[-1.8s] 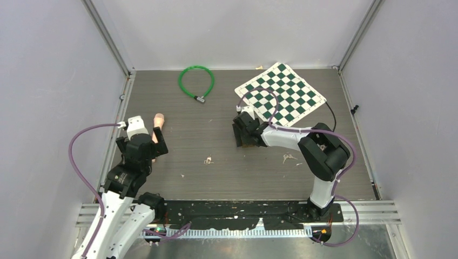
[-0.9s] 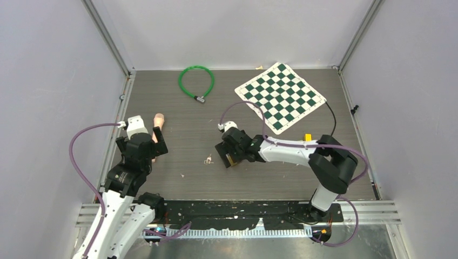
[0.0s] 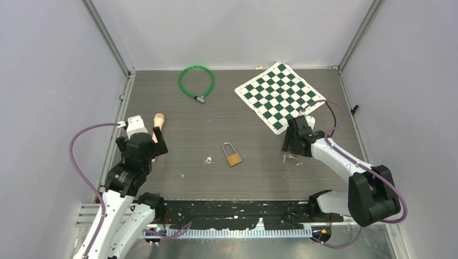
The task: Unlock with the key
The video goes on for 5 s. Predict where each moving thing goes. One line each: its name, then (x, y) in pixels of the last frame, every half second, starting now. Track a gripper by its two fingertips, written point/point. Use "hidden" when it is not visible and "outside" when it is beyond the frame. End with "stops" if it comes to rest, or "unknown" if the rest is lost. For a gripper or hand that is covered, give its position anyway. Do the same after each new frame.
bunch of silver keys: (288, 157) (287, 157) hidden hidden (281, 155) (282, 158) (280, 170) (279, 172) (275, 168) (267, 163) (252, 157)
robot's left gripper: (136, 147)/(160, 140) (136, 147)/(160, 140) (136, 147)/(160, 140) (136, 147)/(160, 140) (137, 147)/(161, 141) (137, 147)/(160, 140) (136, 147)/(160, 140) (136, 147)/(160, 140) (136, 147)/(160, 140) (143, 146)/(167, 141) (178, 145)/(195, 142)
robot's right gripper: (287, 149)/(301, 153) (284, 155)/(291, 157) (275, 157)/(283, 158) (265, 173)/(267, 173) (277, 148)/(288, 148) (272, 151)/(283, 151) (270, 171)/(281, 171) (273, 171)/(283, 169) (275, 167)/(277, 167) (266, 162)/(267, 162) (255, 159)/(256, 159)

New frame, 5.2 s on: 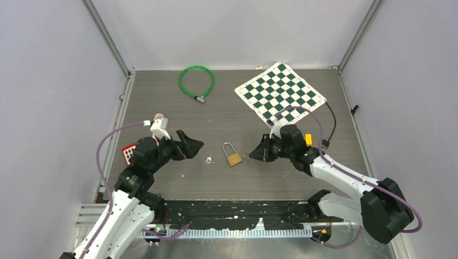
bunch of silver keys: (246, 155) (234, 145) (234, 147) (234, 147) (235, 140) (237, 133) (241, 133) (243, 132) (244, 135) (256, 138) (261, 140)
robot's left gripper: (187, 144)/(203, 142) (211, 132)/(222, 139) (227, 130)/(234, 137) (236, 135)/(238, 137) (236, 130)/(236, 130) (239, 122)/(239, 123) (242, 120)/(242, 120) (245, 120)/(245, 120) (240, 119)/(244, 124) (217, 136)/(236, 131) (219, 156)/(240, 150)
robot's right gripper: (250, 156)/(251, 156) (238, 147)/(238, 147) (236, 146)/(236, 146) (236, 145)/(236, 145) (240, 146)/(241, 142) (245, 132)/(246, 127) (244, 128)/(244, 124) (244, 127)/(244, 126) (246, 129)/(246, 129) (259, 136)/(259, 136) (264, 138)/(264, 138)

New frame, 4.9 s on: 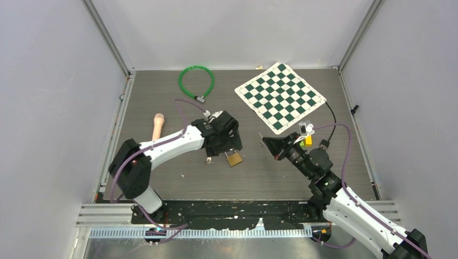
brass padlock: (233, 155) (233, 155) (233, 155) (233, 158) (228, 145) (230, 140) (233, 138) (235, 138) (236, 139) (237, 139) (237, 129)
bunch of silver keys: (261, 140) (261, 142) (263, 143) (261, 145) (252, 154) (246, 156) (245, 152) (245, 151) (245, 151) (244, 150) (243, 144)
robot's left gripper: (219, 154)/(239, 148) (227, 157)/(246, 151) (227, 161)/(243, 155) (228, 163)/(239, 157) (223, 147)/(232, 137) (230, 145)/(237, 135) (233, 144)/(240, 134) (234, 144)/(241, 133) (235, 145)/(243, 135) (235, 144)/(244, 135) (237, 138)/(245, 130)
robot's right gripper: (264, 138)/(264, 138) (264, 140)/(265, 140) (265, 141)/(266, 141) (264, 143)/(264, 143) (254, 154)/(254, 153) (246, 155)/(247, 155) (247, 150)/(247, 150) (247, 148)/(247, 148) (247, 147)/(248, 147) (245, 145)/(246, 145) (245, 140)/(246, 139)

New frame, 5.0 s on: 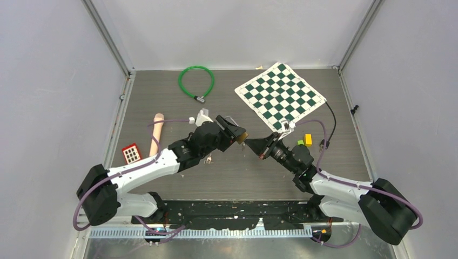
brass padlock: (237, 130) (236, 122) (234, 123) (230, 130) (230, 132) (234, 132) (251, 141) (271, 146) (281, 148) stops
bunch of silver keys: (243, 145) (242, 140) (240, 142) (238, 144) hidden hidden hidden hidden (282, 158) stops
robot's left gripper: (237, 139)/(244, 130) (238, 131)/(244, 127) (234, 133)/(240, 130) (227, 138)/(236, 134) (231, 140)/(240, 136) (228, 138)/(240, 133) (185, 136)/(202, 128) (155, 141)/(175, 132) (149, 139)/(170, 131) (154, 140)/(174, 132) (172, 115)/(189, 105)
robot's right gripper: (245, 140)/(246, 140) (243, 137)/(243, 137) (244, 138)/(244, 137) (238, 146)/(245, 137) (231, 144)/(240, 137) (236, 138)/(238, 137) (253, 146)/(255, 146) (271, 148)/(274, 149) (280, 148)/(288, 154) (286, 134)/(301, 142) (271, 139)/(289, 139)

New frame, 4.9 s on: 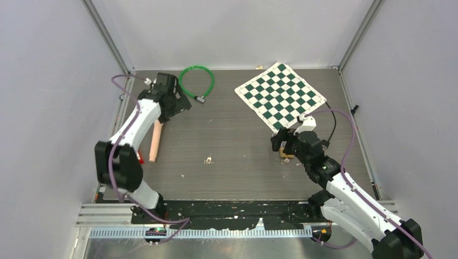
green cable lock: (196, 83) (196, 83) (196, 83) (196, 83) (197, 85) (198, 90) (209, 116) (214, 128) stops
robot's left gripper: (169, 119)/(187, 109) (186, 99)/(196, 91) (193, 104)/(198, 100) (192, 114)/(201, 106) (196, 86)/(207, 74) (203, 97)/(213, 85) (214, 131)/(227, 120) (209, 135)/(225, 126) (198, 158)/(210, 156) (206, 157)/(212, 157) (210, 165)/(213, 166)
robot's right gripper: (272, 138)/(290, 139) (269, 144)/(286, 143) (270, 143)/(287, 142) (271, 145)/(288, 144) (272, 148)/(289, 147) (272, 149)/(290, 149) (272, 148)/(288, 149) (266, 155)/(281, 154) (264, 158)/(278, 156) stops

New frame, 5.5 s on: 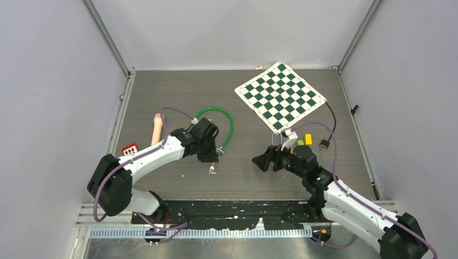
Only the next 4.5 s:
small keys on a ring: (212, 170) (211, 170) (211, 170) (211, 171) hidden hidden (237, 157) (240, 156) hidden (242, 153)
robot's left gripper: (215, 160)/(217, 160) (206, 164)/(217, 164) (208, 167)/(215, 168) (210, 168)/(215, 169) (214, 164)/(218, 164) (225, 156)/(228, 155) (235, 152)/(238, 151) (239, 152)/(242, 150) (241, 152)/(244, 150) (235, 148)/(247, 143)
robot's right gripper: (253, 159)/(265, 156) (251, 159)/(263, 156) (251, 159)/(263, 155) (251, 158)/(263, 155) (251, 158)/(263, 155) (243, 161)/(252, 153) (238, 161)/(246, 152) (238, 159)/(245, 152) (238, 156)/(243, 151) (242, 152)/(242, 152)

